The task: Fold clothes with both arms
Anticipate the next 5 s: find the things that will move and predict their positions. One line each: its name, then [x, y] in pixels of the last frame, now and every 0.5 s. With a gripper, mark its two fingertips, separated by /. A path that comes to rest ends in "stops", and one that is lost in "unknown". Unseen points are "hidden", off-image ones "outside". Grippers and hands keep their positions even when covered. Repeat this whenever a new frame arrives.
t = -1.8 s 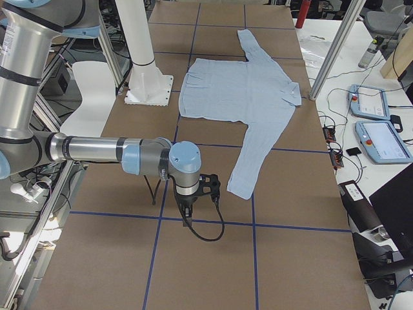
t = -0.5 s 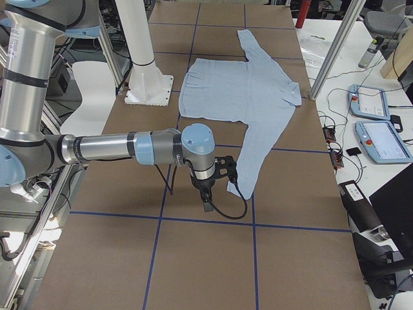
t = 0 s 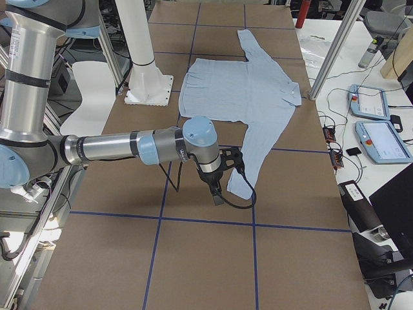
light blue shirt: [245, 102] [245, 102] [245, 102] [245, 102] [245, 102] [245, 102] [245, 101] [245, 101] [244, 97] [243, 93] [242, 91]
robot's right gripper: [215, 181]/[220, 202] [224, 187]/[229, 208] [237, 183]/[240, 203] [247, 178]/[250, 196] [248, 185]/[251, 200] [247, 188]/[250, 202] [248, 193]/[249, 195] [252, 180]/[252, 180] [256, 139]/[256, 139] [258, 95]/[258, 95] [259, 71]/[259, 71]

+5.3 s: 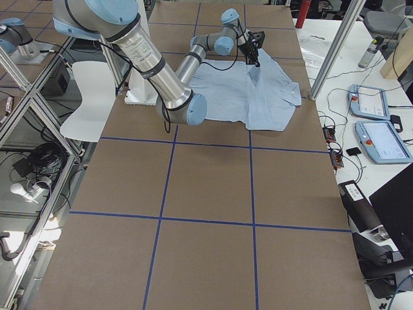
robot's left gripper: outside outside outside outside outside outside/[237, 4] [239, 14]/[235, 19] [243, 23]/[242, 26] [244, 28]/[243, 31] [242, 30]/[241, 34] [239, 30]/[238, 33]
robot's right gripper: [258, 63]/[258, 63] [257, 55]/[257, 55] [260, 49]/[259, 53] [261, 44]/[257, 53] [262, 53]/[258, 63] [255, 78]/[256, 90] [246, 109]/[250, 124] [238, 127]/[243, 145] [237, 131]/[242, 149] stops

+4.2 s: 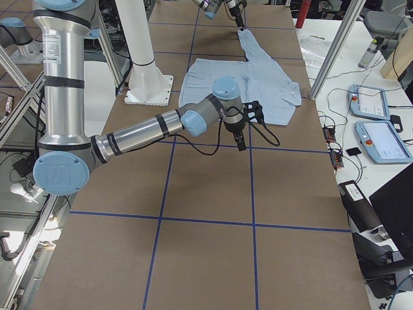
robot's left gripper: [243, 29]/[242, 33] [241, 30]/[240, 34] [239, 30]/[238, 33] [239, 31]/[238, 34] [239, 33]/[238, 34] [239, 34]/[239, 34] [243, 33]/[243, 33] [254, 38]/[254, 38] [259, 57]/[259, 57] [257, 70]/[257, 70] [249, 85]/[249, 86]

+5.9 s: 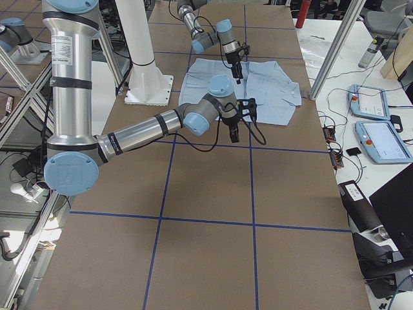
robot's left gripper: [240, 76]/[237, 81] [227, 58]/[223, 63] [216, 52]/[213, 57] [206, 55]/[204, 61] [201, 60]/[200, 63] stops
robot's right gripper: [234, 119]/[234, 137] [214, 108]/[212, 123] [198, 104]/[195, 117] [196, 103]/[193, 116] [195, 103]/[192, 116] [195, 103]/[192, 117] [195, 104]/[192, 117] [194, 105]/[190, 118] [191, 108]/[187, 119] [189, 109]/[186, 119] [188, 108]/[185, 116]

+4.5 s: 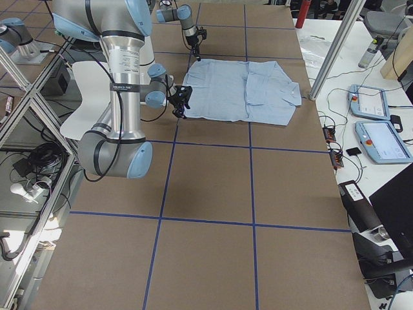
light blue shirt: [239, 92] [239, 92] [239, 92] [239, 92] [239, 92] [231, 89] [216, 84] [216, 85] [223, 88] [228, 90] [230, 91]
robot's left gripper: [200, 62]/[200, 62] [200, 62]/[200, 62] [200, 62]/[200, 62] [201, 62]/[201, 62] [200, 62]/[200, 62] [197, 58]/[197, 58] [181, 35]/[181, 35] [180, 30]/[180, 30] [204, 41]/[204, 41] [227, 44]/[227, 44] [238, 50]/[238, 50]
robot's right gripper: [189, 110]/[186, 119] [188, 108]/[185, 116] [187, 111]/[184, 118] [185, 113]/[183, 119] [185, 116]/[185, 116] [184, 108]/[184, 108] [171, 91]/[171, 91] [173, 85]/[173, 85] [195, 79]/[195, 79] [219, 79]/[219, 79] [234, 94]/[234, 94]

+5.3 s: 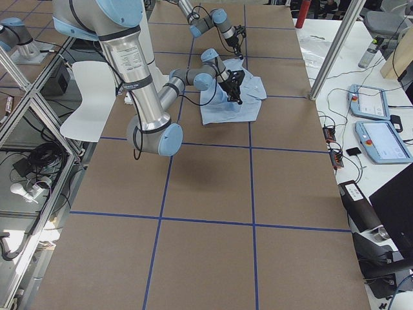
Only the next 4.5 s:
robot's left gripper: [242, 59]/[242, 59] [246, 58]/[246, 58] [247, 56]/[247, 56] [247, 56]/[247, 56] [244, 51]/[242, 56] [229, 51]/[227, 56] [215, 59]/[213, 64] [211, 63]/[210, 66] stops
robot's right gripper: [240, 103]/[240, 103] [248, 105]/[248, 105] [250, 109]/[250, 109] [250, 111]/[250, 111] [249, 102]/[246, 111] [248, 99]/[244, 111] stops

